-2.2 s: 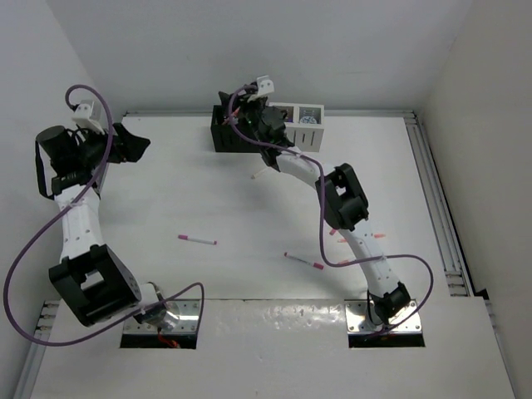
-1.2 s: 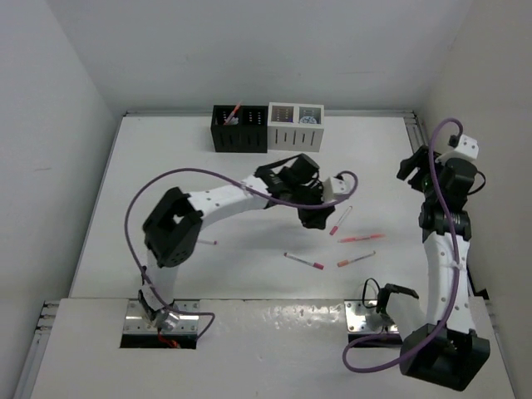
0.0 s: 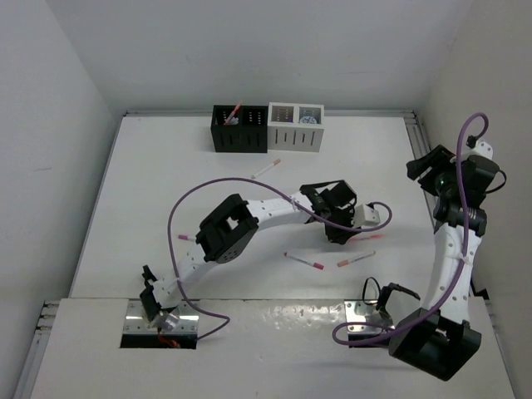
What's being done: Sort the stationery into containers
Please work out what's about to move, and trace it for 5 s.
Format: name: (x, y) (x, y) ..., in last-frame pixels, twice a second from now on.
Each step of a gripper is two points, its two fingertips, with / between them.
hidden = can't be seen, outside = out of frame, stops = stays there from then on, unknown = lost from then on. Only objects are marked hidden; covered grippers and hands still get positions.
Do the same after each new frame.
slim salmon-pink pen: (362, 238) (362, 238) (362, 239) (331, 187) (296, 147) (275, 135) (268, 134) (255, 119) (239, 103) (232, 117) (233, 121)
robot's left gripper: (344, 237)/(345, 244) (350, 240)/(350, 245) (349, 241)/(350, 243) (310, 177)/(312, 179) (274, 159)/(275, 160) (258, 150)/(260, 151) (256, 148)/(258, 149) (218, 126)/(241, 136) (147, 125)/(171, 123) (143, 144)/(169, 148) (180, 195)/(189, 212)
robot's right gripper: (410, 163)/(426, 173) (410, 164)/(426, 174) (407, 163)/(422, 173) (386, 136)/(399, 147) (312, 104)/(322, 111) (286, 108)/(296, 115) (267, 117)/(272, 120) (262, 92)/(263, 92) (237, 80)/(239, 80) (228, 97)/(240, 93) (258, 87)/(272, 81)

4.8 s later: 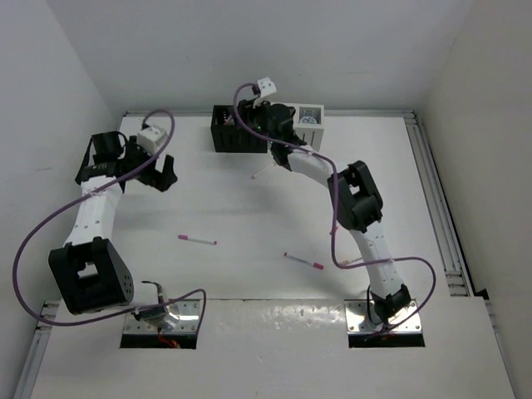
white marker with magenta cap: (197, 239) (197, 239) (197, 239) (200, 237) (220, 189) (246, 190) (249, 198) (249, 199) stops
robot's left gripper: (155, 164)/(178, 178) (189, 221)/(191, 235) (206, 233)/(204, 247) (213, 236)/(212, 239) (228, 184)/(229, 186) (249, 177)/(250, 175) (251, 190)/(252, 188) (252, 192)/(252, 189) (256, 194)/(257, 192) (257, 195)/(258, 193) (239, 195)/(248, 177)
robot's right gripper: (232, 106)/(246, 100) (314, 96)/(326, 92) (329, 157)/(340, 155) (330, 163)/(340, 161) (322, 164)/(330, 159) (284, 205)/(285, 186) (255, 216)/(254, 201) (253, 216)/(251, 204) (248, 223)/(245, 212) (245, 222)/(244, 220) (243, 214)/(243, 213)

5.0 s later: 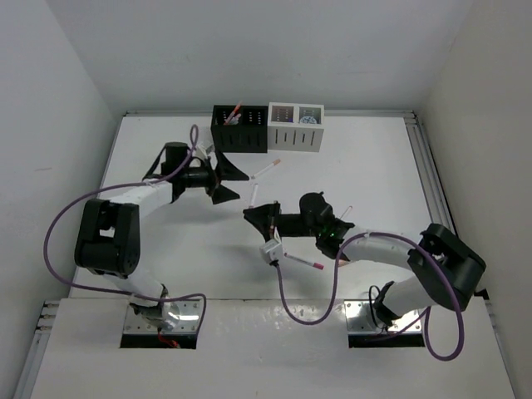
white marker with magenta cap: (253, 202) hidden (254, 106) hidden (258, 128) stops
white marker with peach cap: (266, 169) (266, 169) (266, 169) (266, 169) (266, 169) (266, 169) (262, 191) (268, 167) (268, 163) (265, 145) (263, 85)
robot's left gripper: (239, 194)/(248, 177) (181, 155)/(198, 150) (190, 171)/(204, 178) (219, 176)/(232, 188) (257, 161)/(266, 172) (258, 165)/(264, 171) (258, 190)/(259, 192) (262, 168)/(263, 169) (264, 165)/(265, 166) (257, 161)/(267, 172) (178, 133)/(202, 135)
robot's right gripper: (243, 214)/(243, 213) (252, 62)/(254, 60) (254, 87)/(255, 86) (249, 95)/(263, 89) (330, 80)/(340, 81) (346, 118)/(353, 120) (339, 122)/(346, 123) (297, 141)/(309, 144) (274, 139)/(284, 141) (274, 139)/(275, 139) (270, 68)/(272, 68)

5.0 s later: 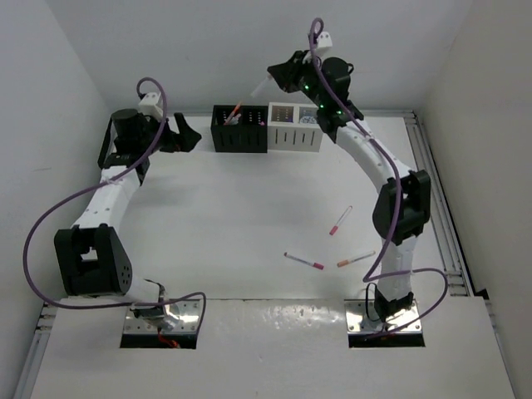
white marker with peach cap: (263, 85) (259, 116) (255, 128) (255, 129) (255, 129) (255, 129) hidden (255, 129) (255, 129) hidden hidden
white marker with crimson cap: (303, 261) (303, 261) (303, 261) (303, 261) (305, 265) (278, 227) (272, 181) (266, 169) (263, 165) (256, 140) (257, 133)
robot's left gripper: (178, 133)/(201, 135) (177, 146)/(200, 150) (243, 188)/(252, 209) (296, 249)/(293, 263) (304, 260)/(301, 267) (284, 239)/(284, 242) (273, 177)/(274, 178) (264, 166)/(265, 167) (259, 164)/(264, 171) (200, 142)/(217, 147) (181, 149)/(200, 152)
robot's right gripper: (270, 68)/(272, 68) (260, 101)/(264, 100) (290, 96)/(303, 96) (373, 166)/(385, 172) (375, 170)/(385, 175) (358, 167)/(369, 171) (306, 139)/(318, 142) (267, 148)/(278, 148) (266, 146)/(267, 146) (260, 79)/(262, 78) (260, 91)/(263, 91)

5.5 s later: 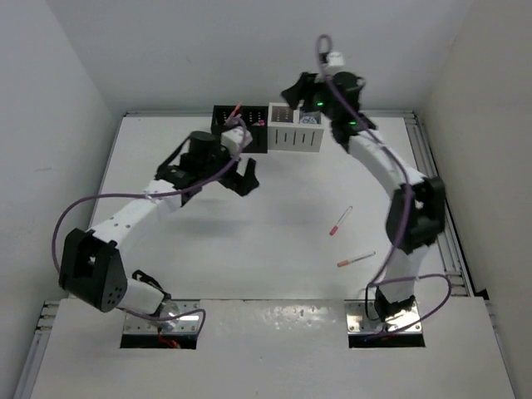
white marker with pink cap: (341, 220) (341, 220) (341, 220) (312, 216) (281, 224) (275, 262) (275, 293) (275, 296) (275, 296) (275, 294) (278, 289)
robot's left gripper: (238, 168)/(258, 183) (326, 210)/(332, 217) (344, 208)/(354, 217) (340, 207)/(340, 207) (267, 200)/(267, 200) (269, 199)/(278, 199) (185, 165)/(202, 159) (143, 173)/(158, 162) (135, 183)/(149, 170) (133, 188)/(146, 176) (135, 191)/(147, 178)
robot's right gripper: (285, 92)/(298, 91) (380, 147)/(395, 151) (386, 160)/(400, 163) (385, 162)/(400, 165) (348, 181)/(360, 174) (306, 242)/(304, 221) (268, 262)/(266, 251) (261, 293)/(261, 280) (257, 296)/(258, 284) (254, 295)/(255, 287) (259, 280)/(260, 274)

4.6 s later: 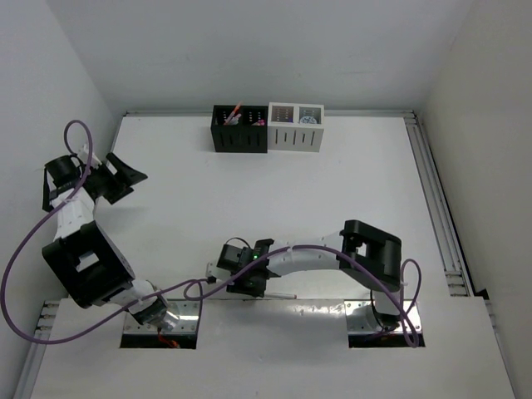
white marker with pink cap: (275, 294) (278, 289) (279, 288) (280, 279) (273, 237) (260, 167) (253, 104) (257, 120) (258, 124) stops
robot's left gripper: (133, 188)/(146, 176) (135, 191)/(147, 178) (136, 191)/(147, 178) (136, 191)/(147, 178) (140, 189)/(151, 176) (147, 173)/(165, 162) (150, 175)/(169, 164) (166, 183)/(186, 177) (213, 178)/(231, 186) (191, 155)/(210, 162) (186, 158)/(205, 166)
robot's right gripper: (255, 293)/(255, 287) (260, 278)/(261, 273) (261, 278)/(263, 270) (262, 276)/(262, 275) (261, 235)/(261, 234) (258, 100)/(259, 100) (258, 74)/(259, 74) (252, 99)/(271, 95) (330, 117)/(336, 111) (343, 270)/(344, 259) (341, 270)/(340, 258)

